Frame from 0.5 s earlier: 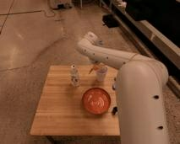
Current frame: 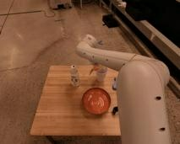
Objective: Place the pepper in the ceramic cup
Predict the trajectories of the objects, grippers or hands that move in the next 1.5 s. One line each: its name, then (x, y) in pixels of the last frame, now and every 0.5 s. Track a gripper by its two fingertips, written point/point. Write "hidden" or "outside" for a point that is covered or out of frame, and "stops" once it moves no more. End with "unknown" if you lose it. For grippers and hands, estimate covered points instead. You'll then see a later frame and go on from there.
robot's right gripper: (100, 69)/(100, 67) (101, 70)/(99, 66) (102, 72)/(98, 64) (103, 72)/(98, 64)

